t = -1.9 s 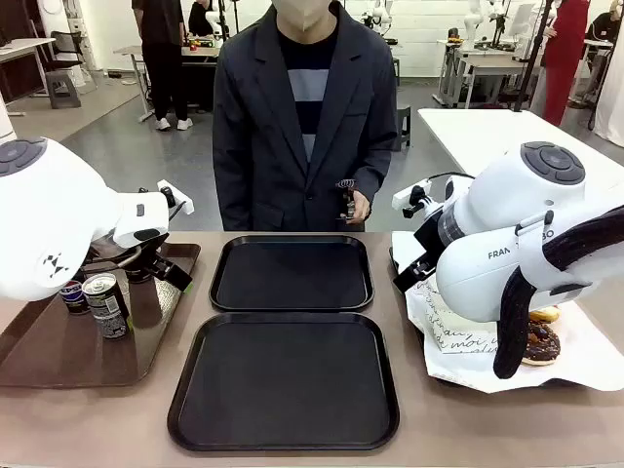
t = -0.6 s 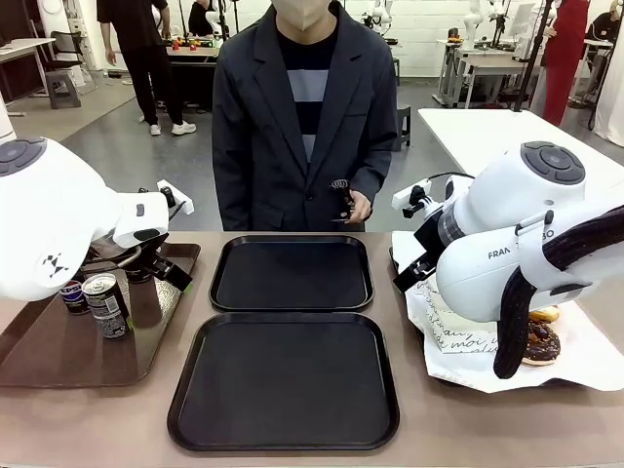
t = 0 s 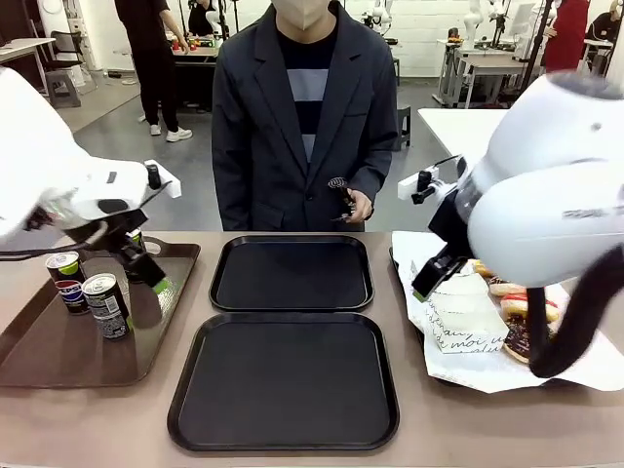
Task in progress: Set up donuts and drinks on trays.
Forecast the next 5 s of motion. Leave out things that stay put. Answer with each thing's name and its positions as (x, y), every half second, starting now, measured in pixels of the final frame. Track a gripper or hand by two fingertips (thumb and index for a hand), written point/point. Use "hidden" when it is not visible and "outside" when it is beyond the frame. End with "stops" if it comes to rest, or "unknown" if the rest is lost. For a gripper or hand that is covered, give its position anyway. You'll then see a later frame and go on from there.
yellow glazed donut: (496, 268) (496, 268) (496, 268) (496, 268) (496, 268) (496, 268) (496, 268) (496, 268) (496, 268) (494, 257) (489, 226)
metal tongs: (344, 200) (345, 200) (344, 201) (344, 202) (344, 202) (345, 201) (345, 201) (441, 200) (538, 219) (538, 223) (521, 208)
hand on the right: (351, 206)/(347, 219) (351, 206)/(347, 219) (351, 206)/(347, 221) (351, 207)/(348, 221) (351, 207)/(348, 221) (350, 204)/(349, 221) (349, 202)/(349, 220) (449, 191)/(460, 208) (538, 205)/(557, 223) (538, 212)/(552, 228) (521, 198)/(537, 209)
robot's left gripper: (167, 287)/(138, 261) (107, 300)/(80, 271) (116, 292)/(90, 270) (51, 226)/(65, 246) outside/(3, 246) outside outside stops
robot's right gripper: (449, 271)/(415, 296) (505, 275)/(468, 303) (501, 276)/(464, 303) (542, 275)/(523, 258) outside outside outside outside stops

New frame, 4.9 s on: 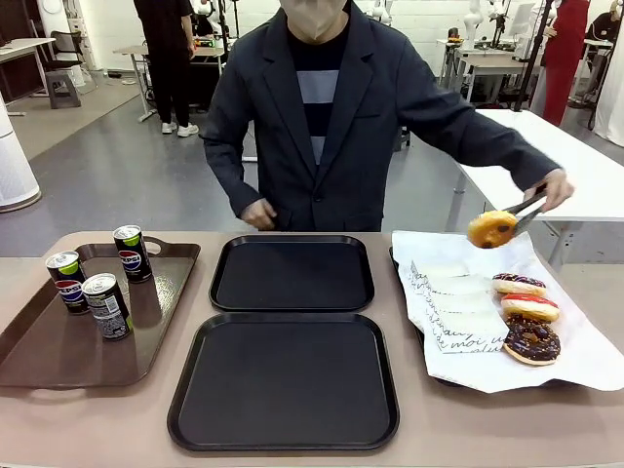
yellow glazed donut: (492, 229) (474, 213) (456, 197) (407, 183) (330, 188) (304, 207) (309, 223) (332, 263) (340, 277) stops
white paper holder with script: (442, 276) (432, 268) (422, 260) (373, 244) (305, 227) (301, 226) (307, 237) (329, 275) (338, 287) stops
metal tongs: (527, 210) (500, 202) (472, 195) (429, 188) (373, 188) (352, 195) (361, 183) (378, 181) (373, 182) (366, 181) (360, 180)
hand on the left: (275, 214)/(271, 225) (320, 223)/(320, 236) (366, 232)/(369, 246) (350, 227)/(354, 242) (284, 209)/(286, 226) (281, 208)/(281, 223) (285, 221)/(285, 236) (305, 259)/(308, 275) (295, 249)/(293, 267) outside outside
hand on the right: (527, 199)/(543, 210) (500, 197)/(511, 209) (474, 194)/(479, 207) (433, 189)/(436, 202) (382, 183)/(385, 195) (362, 184)/(362, 196) (371, 187)/(368, 199) (383, 190)/(380, 205) (378, 191)/(375, 206) (364, 190)/(363, 206) (353, 190)/(350, 206)
robot's left gripper: outside outside (48, 217)/(11, 235) (89, 265)/(41, 267) (106, 283)/(57, 280) (118, 283)/(69, 280) (117, 283)/(68, 280) (119, 289)/(68, 288) (125, 287)/(74, 287) (128, 294)/(78, 294) (130, 300)/(80, 300)

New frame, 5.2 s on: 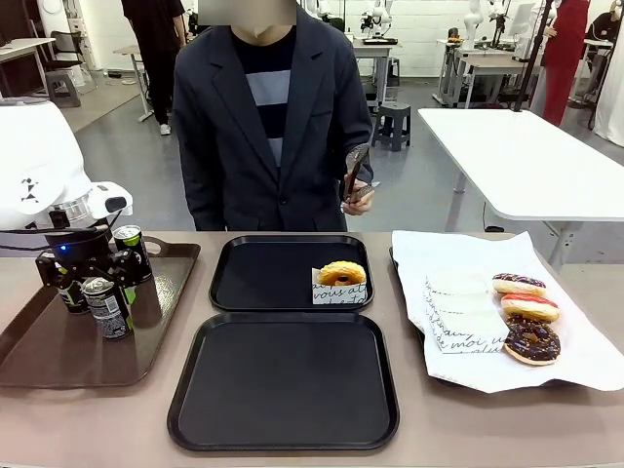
black Pepsi can: (107, 306) (107, 307) (106, 307) (101, 303) (87, 281) (72, 260) (99, 251) (174, 248) (219, 258) (220, 255) (111, 271)
chocolate sprinkle donut: (519, 286) (519, 286) (519, 286) (519, 285) (517, 280) (516, 276) (509, 250) (494, 210) (471, 200) (454, 189) (373, 162)
white paper holder with script: (456, 292) (456, 292) (456, 292) (456, 292) (456, 292) (456, 292) (456, 292) (456, 292) (447, 281) (399, 225) (296, 202)
metal tongs: (357, 178) (374, 184) (429, 195) (486, 207) (515, 220) (545, 232) (532, 226) (489, 208) (469, 204) (455, 198) (399, 178)
hand on the left: outside outside outside outside outside (277, 212)/(273, 226) (309, 200)/(309, 216) (398, 228)/(397, 242) (424, 266)/(422, 281) (370, 214)/(374, 235) (277, 188)/(273, 202)
hand on the right: (350, 191)/(346, 206) (365, 189)/(363, 205) (424, 193)/(435, 208) (487, 199)/(509, 212) (517, 206)/(537, 220) (547, 214)/(565, 228) (531, 210)/(548, 223) (480, 205)/(487, 218) (459, 203)/(467, 217) (455, 206)/(460, 218) (408, 181)/(411, 195)
robot's left gripper: (130, 301)/(80, 301) (123, 304)/(89, 304) (113, 305)/(101, 305) (120, 299)/(89, 299) (98, 248)/(62, 248) (88, 246)/(52, 246) (121, 249)/(87, 248) (194, 245)/(164, 241) (240, 259)/(213, 254) (235, 257)/(210, 251) (115, 272)/(87, 266)

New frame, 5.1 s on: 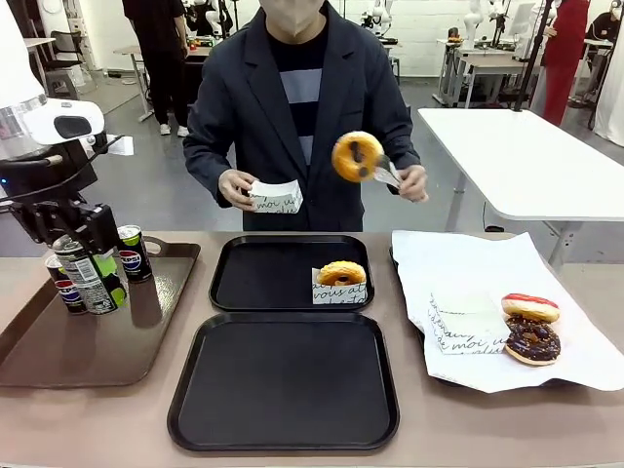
black Pepsi can: (90, 274) (100, 274) (156, 265) (203, 272) (89, 310) (78, 306) (139, 285) (216, 262) (246, 263) (254, 267) (255, 266)
chocolate sprinkle donut: (357, 157) (307, 171) (289, 181) (306, 212) (330, 337) (349, 395) stops
white paper holder with script: (275, 197) (285, 198) (292, 197) (313, 230) (336, 365) (345, 406) stops
metal tongs: (388, 175) (353, 172) (338, 172) (379, 155) (400, 161) (399, 167) (380, 165) (361, 161) (359, 162) (364, 170) (414, 185)
hand on the left: (258, 182)/(253, 195) (265, 181)/(264, 194) (270, 179)/(272, 193) (287, 212)/(290, 227) (305, 318)/(301, 358) (300, 323)/(295, 347) outside outside outside outside outside
hand on the right: (399, 176)/(401, 190) (365, 167)/(365, 179) (351, 164)/(351, 175) (387, 170)/(383, 182) (397, 172)/(398, 186) (396, 175)/(397, 191) (380, 178)/(378, 193) (362, 178)/(359, 192) (361, 178)/(358, 192) (362, 181)/(361, 196) (411, 183)/(421, 202)
robot's left gripper: (109, 272)/(80, 266) (111, 273)/(82, 268) (180, 264)/(153, 259) (220, 269)/(195, 265) (110, 309)/(84, 299) (99, 305)/(74, 296) (160, 282)/(132, 275) (237, 260)/(210, 255) (266, 263)/(241, 260) (269, 267)/(245, 264) (279, 262)/(241, 257)

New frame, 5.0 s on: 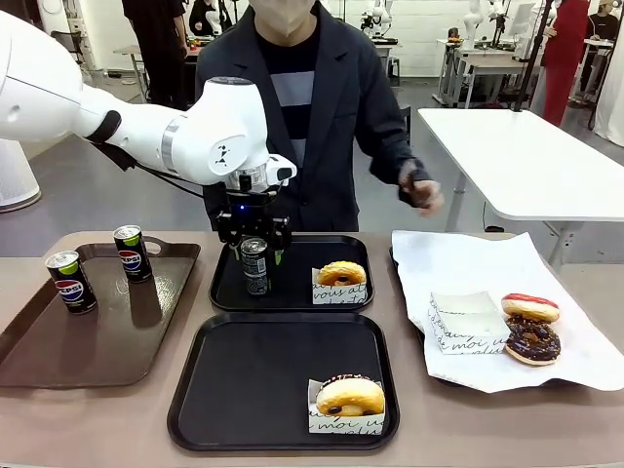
red glazed donut: (530, 308) (530, 308) (531, 307) (532, 306) (499, 262) (465, 218) (452, 205) (459, 196) (458, 186) (439, 172) (389, 165)
white paper holder with script: (463, 312) (463, 312) (463, 312) (463, 312) (463, 312) (463, 312) (463, 312) (463, 312) (431, 284) (351, 215) (317, 201)
metal tongs: (414, 185) (525, 229) (548, 245) (572, 261) (516, 238) (461, 214) (443, 210) (445, 207) (443, 202) (431, 194) (400, 186)
hand on the left: outside outside outside outside outside outside (304, 203)/(302, 215) (403, 241)/(396, 253) (409, 264)/(400, 276) (333, 197)/(328, 213) (298, 183)/(296, 200)
hand on the right: (411, 183)/(421, 202) (527, 206)/(558, 216) (545, 224)/(570, 241) (563, 243)/(582, 265) (507, 226)/(520, 244) (451, 210)/(457, 224) (431, 207)/(436, 220) (431, 206)/(435, 218) (429, 202)/(433, 215) (421, 197)/(425, 210) (398, 187)/(401, 200)
robot's left gripper: (279, 262)/(241, 257) (273, 246)/(231, 240) (250, 260)/(204, 252) (245, 266)/(199, 258) (236, 256)/(190, 250) (123, 206)/(71, 210) (84, 219)/(32, 225) (81, 233)/(31, 239) (82, 234)/(32, 239) (81, 236)/(32, 240) (80, 250)/(32, 251)

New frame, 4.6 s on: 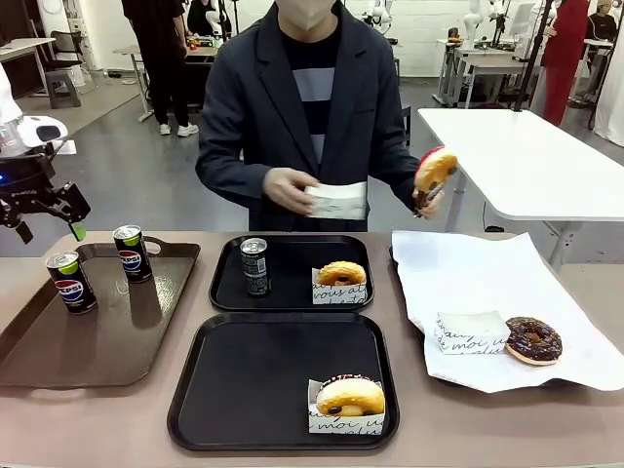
black Pepsi can: (70, 282) (70, 282) (70, 282) (70, 282) (70, 282) (72, 283) (74, 284) (73, 284) (46, 275) (25, 269) (15, 267)
red glazed donut: (436, 170) (378, 164) (320, 158) (293, 177) (287, 189) (287, 191) (288, 193) (284, 184) (294, 188) (323, 279) (343, 347)
white paper holder with script: (335, 201) (312, 201) (288, 201) (287, 206) (287, 208) (287, 207) (288, 206) (289, 196) (300, 207) (328, 295) (346, 359)
metal tongs: (428, 192) (393, 185) (358, 177) (347, 178) (344, 179) (348, 171) (354, 161) (363, 166) (368, 172) (379, 178) (383, 181)
hand on the left: (318, 183)/(314, 201) (293, 183)/(291, 200) (269, 183)/(268, 198) (267, 186)/(266, 201) (267, 186)/(267, 201) (268, 186)/(268, 200) (269, 185)/(269, 200) (265, 178)/(268, 193) (270, 188)/(275, 204) (298, 271)/(303, 294) (306, 296)/(305, 320)
hand on the right: (419, 196)/(423, 210) (393, 184)/(396, 198) (367, 173)/(368, 186) (355, 173)/(357, 183) (350, 174)/(353, 182) (356, 172)/(356, 183) (366, 170)/(362, 183) (366, 182)/(360, 194) (367, 189)/(361, 200) (374, 190)/(371, 203) (376, 191)/(374, 206)
robot's left gripper: (81, 238)/(32, 241) (80, 253)/(33, 254) (84, 269)/(37, 269) (94, 272)/(49, 272) (97, 275)/(53, 275) (95, 276)/(53, 277) (78, 283)/(67, 284) (77, 283)/(67, 284) (60, 274)/(29, 272) (25, 263)/outside (21, 263)/outside

